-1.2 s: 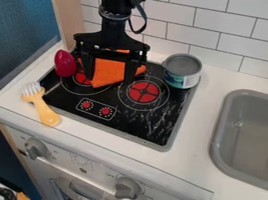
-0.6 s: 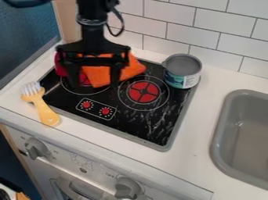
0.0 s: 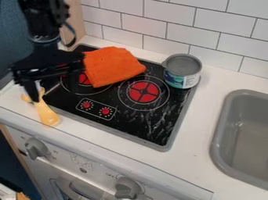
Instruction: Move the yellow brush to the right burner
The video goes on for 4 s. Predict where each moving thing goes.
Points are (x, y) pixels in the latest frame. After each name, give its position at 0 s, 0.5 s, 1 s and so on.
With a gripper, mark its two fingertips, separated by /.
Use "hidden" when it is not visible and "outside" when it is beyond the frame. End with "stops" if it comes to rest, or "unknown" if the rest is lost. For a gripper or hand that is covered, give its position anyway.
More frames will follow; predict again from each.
yellow brush with white bristles: (40, 104) (40, 104) (42, 100) (42, 92) (60, 88) (110, 78) (151, 93) (166, 111) (166, 113)
black robot gripper: (36, 102)/(72, 93) (25, 108)/(61, 102) (28, 108)/(56, 103) (36, 104)/(52, 101) (54, 100)/(70, 98) (102, 89)/(118, 90) (141, 104)/(159, 106) (153, 121)/(174, 125) (144, 119)/(178, 126)

